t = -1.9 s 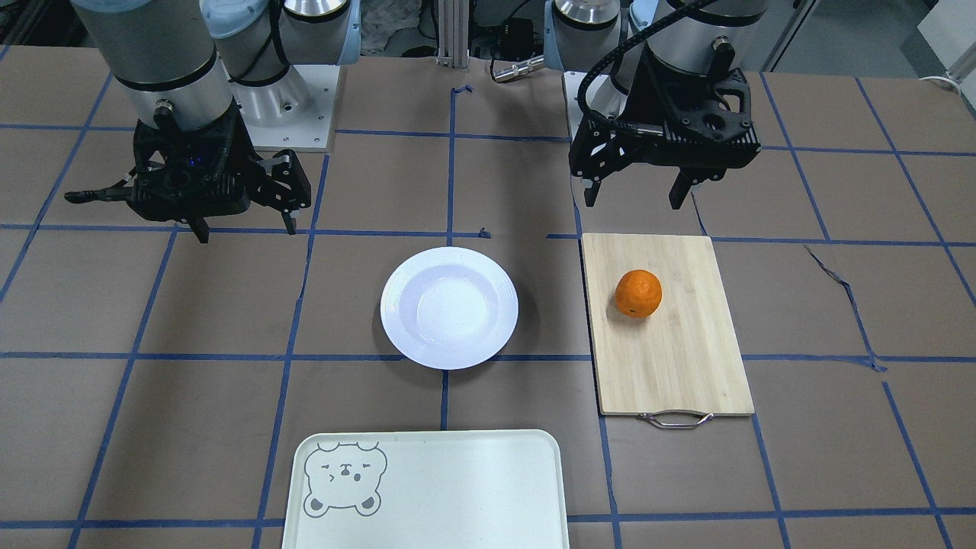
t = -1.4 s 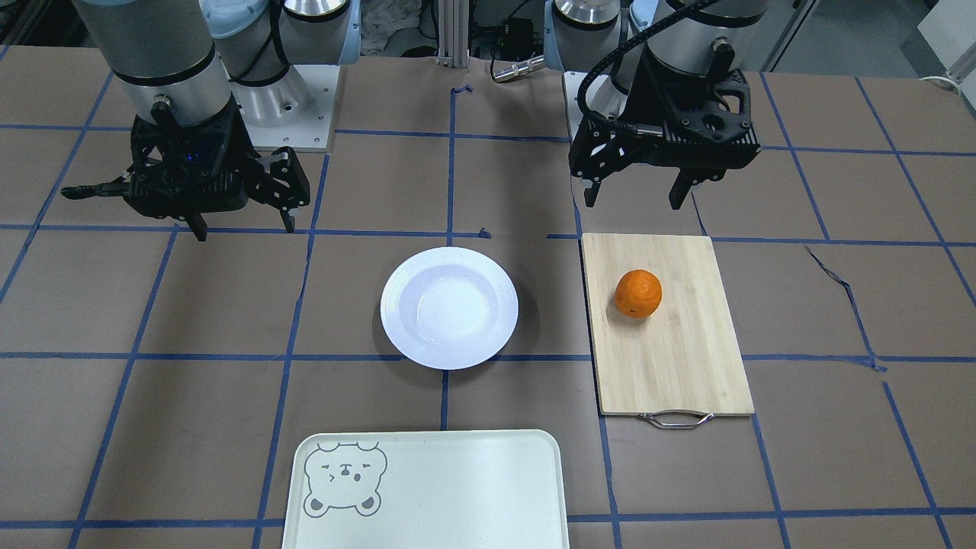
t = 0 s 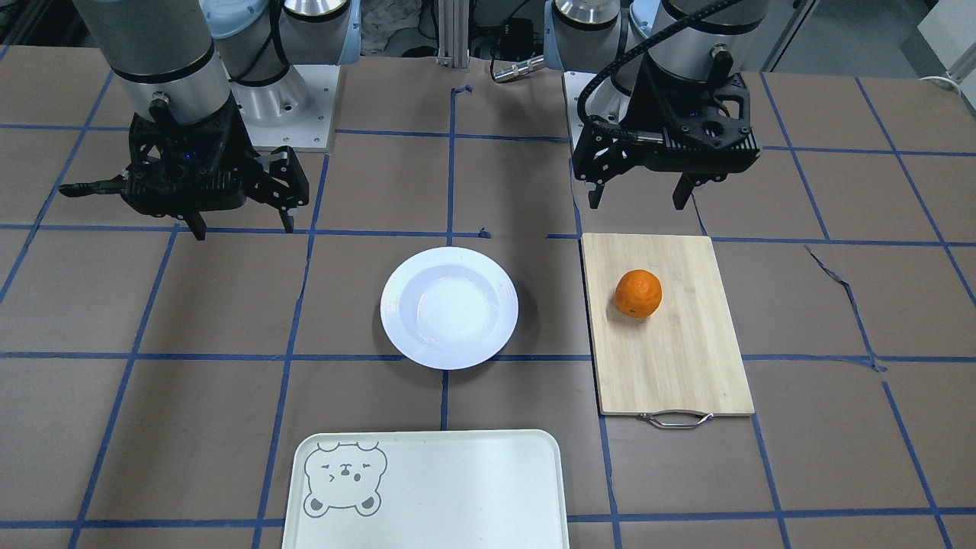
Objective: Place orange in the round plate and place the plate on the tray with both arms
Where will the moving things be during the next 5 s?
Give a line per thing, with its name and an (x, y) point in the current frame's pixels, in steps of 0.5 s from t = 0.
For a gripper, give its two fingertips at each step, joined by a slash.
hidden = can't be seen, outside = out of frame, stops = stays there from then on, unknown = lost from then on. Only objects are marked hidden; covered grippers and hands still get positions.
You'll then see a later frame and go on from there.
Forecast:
orange: (637, 293) (637, 293) (637, 293) (637, 293) (637, 293) (625, 296) (602, 301) (580, 307) (546, 310) (509, 313) (472, 316)
robot's left gripper: (674, 203)/(597, 203) (672, 207)/(596, 207) (652, 229)/(584, 228) (660, 256)/(602, 250) (663, 288)/(608, 275) (661, 301)/(614, 288) (659, 307)/(618, 298) (619, 312)/(576, 311) (542, 297)/(499, 303) (494, 299)/(454, 309) (490, 304)/(442, 315)

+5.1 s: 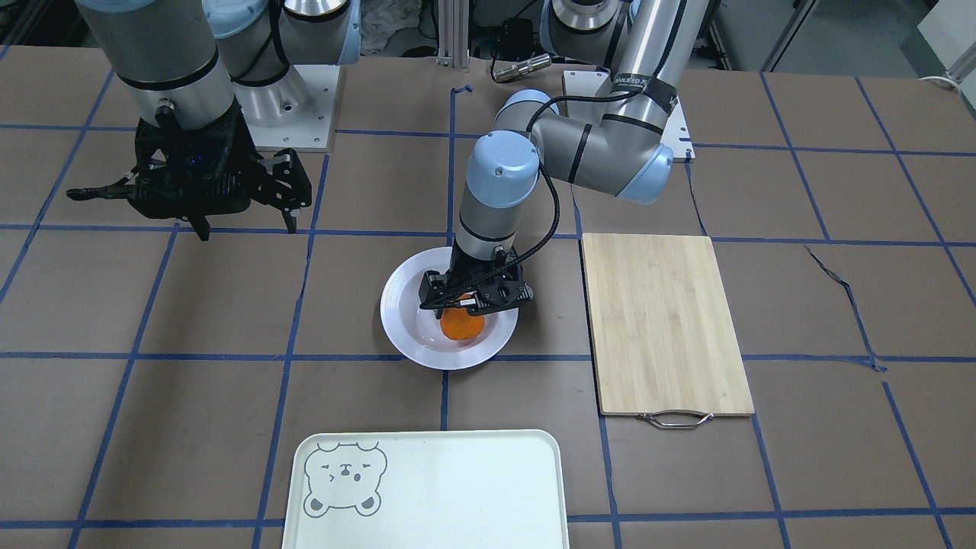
orange: (462, 317) (463, 315) (463, 314) (464, 313) (464, 313) (464, 313) (463, 313) (460, 313) (457, 314) (460, 332) (463, 363)
white round plate: (448, 308) (448, 308) (448, 308) (448, 308) (448, 308) (448, 308) (448, 308) (446, 309) (443, 309) (444, 321) (444, 349)
robot's left gripper: (491, 303)/(440, 314) (501, 283)/(443, 290) (529, 220)/(461, 219) (575, 184)/(505, 177) (670, 198)/(595, 194) (708, 196)/(628, 197) (694, 191)/(616, 190) (698, 203)/(620, 202) (695, 202)/(617, 200) (696, 200)/(618, 199) (687, 199)/(613, 198)
robot's right gripper: (290, 229)/(212, 235) (269, 243)/(193, 249) (304, 277)/(247, 285) (367, 297)/(324, 304) (409, 303)/(369, 309) (415, 309)/(376, 313) (424, 309)/(387, 314) (428, 309)/(400, 314) (412, 315)/(403, 316) (407, 322)/(403, 322) (405, 336)/(402, 336)

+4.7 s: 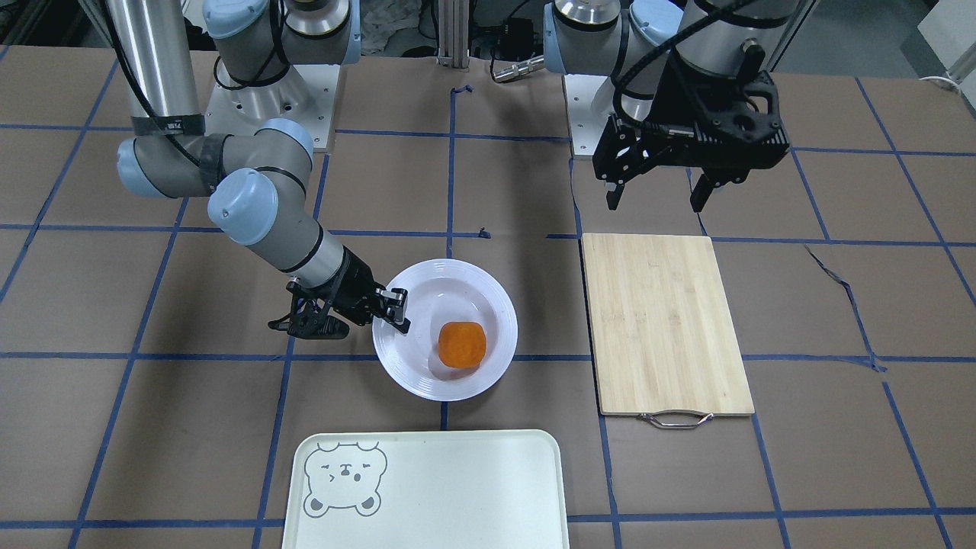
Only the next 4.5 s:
orange: (462, 345) (463, 378) (461, 448) (459, 522) (464, 526) (455, 527) (446, 528) stops
white round plate: (445, 329) (443, 366) (440, 433) (437, 502) (433, 511) stops
robot's left gripper: (692, 204)/(615, 203) (684, 187)/(611, 187) (684, 178)/(612, 178) stops
robot's right gripper: (406, 328)/(403, 328) (402, 350)/(399, 350) (391, 445)/(388, 444) (387, 507)/(384, 507) (380, 514)/(371, 513) (339, 523)/(302, 516) (286, 414)/(230, 409) (274, 223)/(192, 226) (273, 197)/(190, 204) (267, 208)/(182, 216)

